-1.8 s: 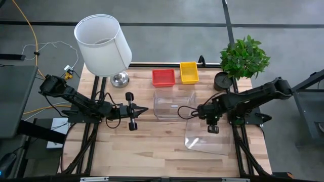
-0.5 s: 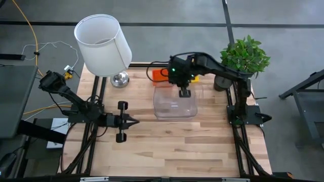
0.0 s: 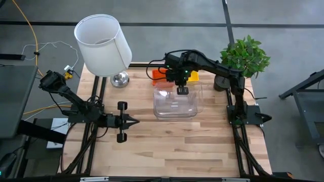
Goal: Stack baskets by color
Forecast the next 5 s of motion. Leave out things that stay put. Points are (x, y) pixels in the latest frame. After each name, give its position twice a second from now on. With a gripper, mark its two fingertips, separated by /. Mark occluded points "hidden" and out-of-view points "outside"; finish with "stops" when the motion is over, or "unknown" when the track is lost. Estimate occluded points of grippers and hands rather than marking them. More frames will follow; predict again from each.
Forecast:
robot's left gripper: (139, 122)/(139, 122) (139, 122)/(139, 122) (139, 121)/(139, 121) (139, 121)/(139, 121) (139, 121)/(139, 121) (139, 121)/(139, 121) (139, 121)/(139, 121) (140, 120)/(140, 120) (140, 117)/(140, 117) (140, 112)/(140, 112) (140, 107)/(140, 107)
robot's right gripper: (177, 85)/(177, 85) (178, 87)/(178, 87) (179, 90)/(179, 90) (179, 91)/(179, 91) (180, 93)/(180, 93) (178, 93)/(178, 93) (177, 91)/(177, 91) (181, 94)/(181, 89) (185, 93)/(186, 88) (186, 93)/(186, 93) (204, 93)/(204, 93)

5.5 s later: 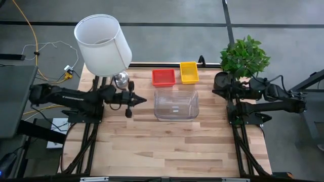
robot's left gripper: (147, 101)/(147, 101) (132, 102)/(132, 102) (129, 105)/(129, 105) stops
robot's right gripper: (211, 92)/(211, 92) (211, 91)/(211, 91) (213, 94)/(213, 94) (207, 96)/(207, 96) (202, 101)/(202, 101) (200, 105)/(200, 105) (201, 104)/(201, 104) (203, 101)/(203, 101) stops

